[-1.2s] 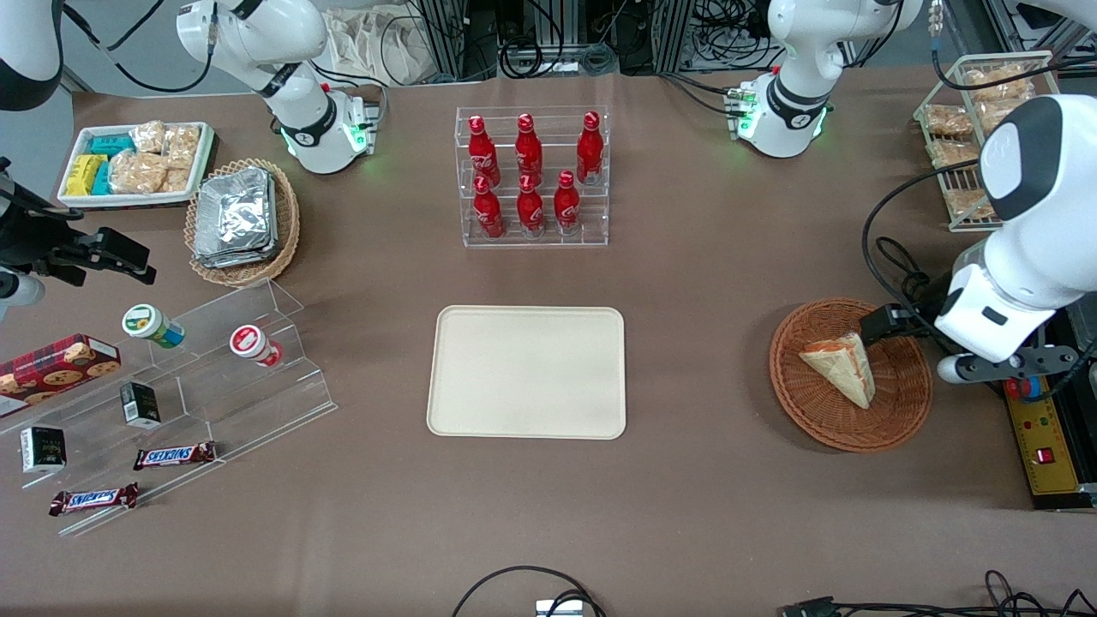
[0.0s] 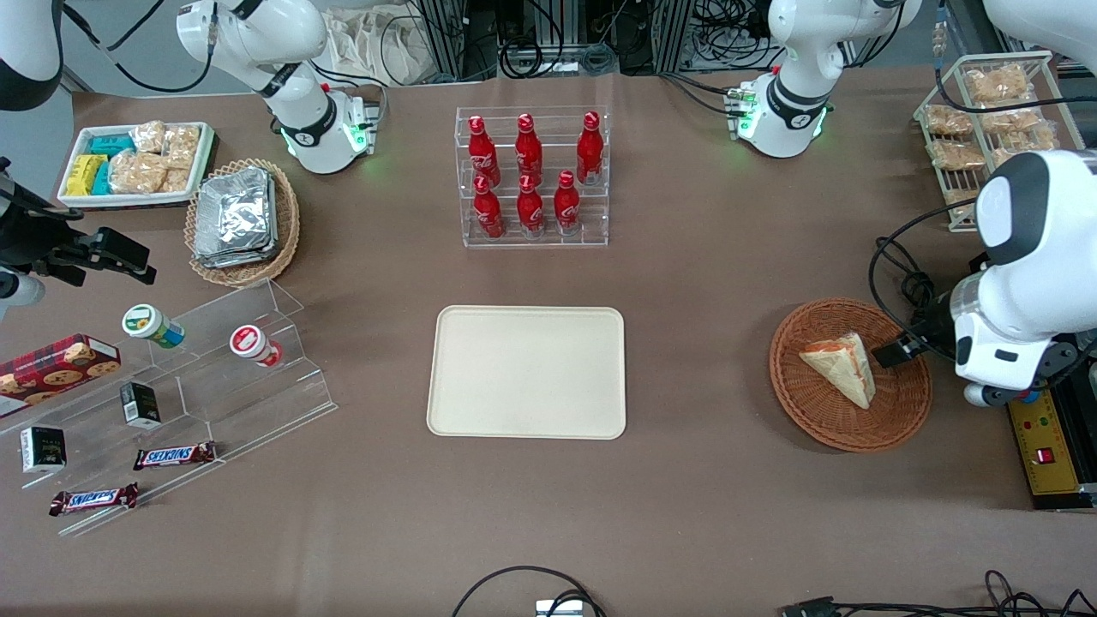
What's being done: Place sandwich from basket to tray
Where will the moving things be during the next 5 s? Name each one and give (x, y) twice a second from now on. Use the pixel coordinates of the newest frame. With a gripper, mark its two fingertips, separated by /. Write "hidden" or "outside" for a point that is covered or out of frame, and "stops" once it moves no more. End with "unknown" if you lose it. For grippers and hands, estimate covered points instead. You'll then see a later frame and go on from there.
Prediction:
triangular sandwich: (842, 368) (842, 368) (842, 368) (842, 368) (842, 368) (842, 370) (848, 372) (853, 368) (791, 355) (682, 349) (614, 368)
gripper: (879, 354)/(928, 325) (877, 362)/(914, 325) (860, 366)/(890, 331) (851, 365)/(878, 331) (842, 376)/(867, 342) (833, 377)/(857, 345) (835, 369)/(845, 355) (864, 367)/(873, 358) (790, 342)/(799, 339) (685, 327)/(694, 325) (613, 350)/(622, 349)

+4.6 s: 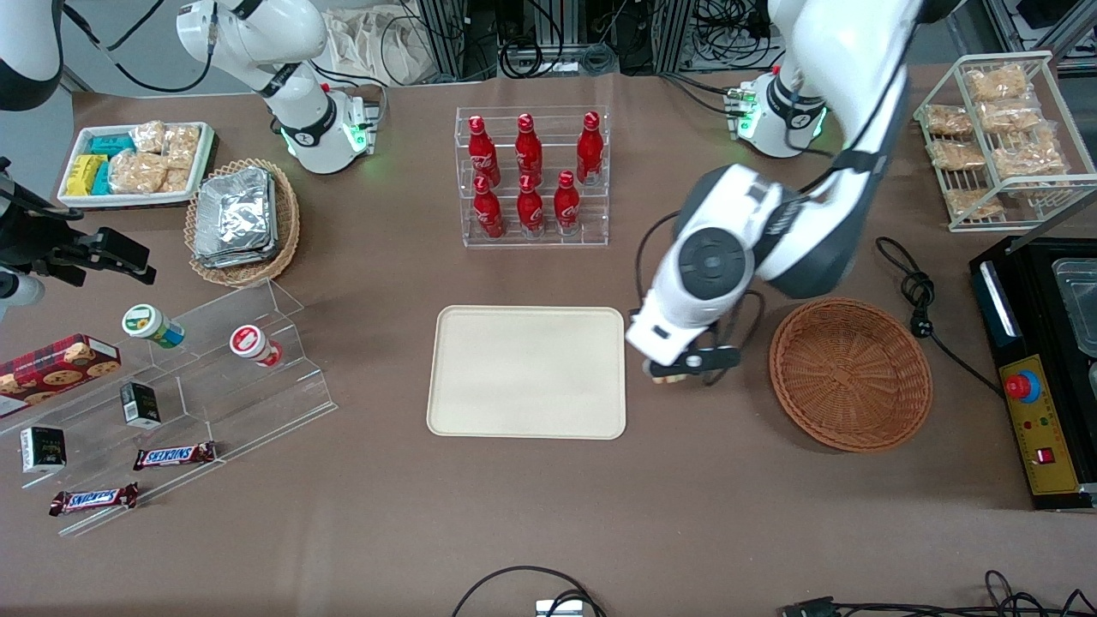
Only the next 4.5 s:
triangular sandwich: (660, 348) (605, 372) hidden (600, 377) stops
gripper: (663, 325)/(672, 324) (605, 355)/(614, 354) (604, 362)/(612, 361) (592, 365)/(607, 364) (576, 367)/(622, 366) (598, 359)/(649, 356) (653, 316)/(707, 310) (743, 317)/(803, 313) (829, 319)/(891, 311) (840, 318)/(905, 309)

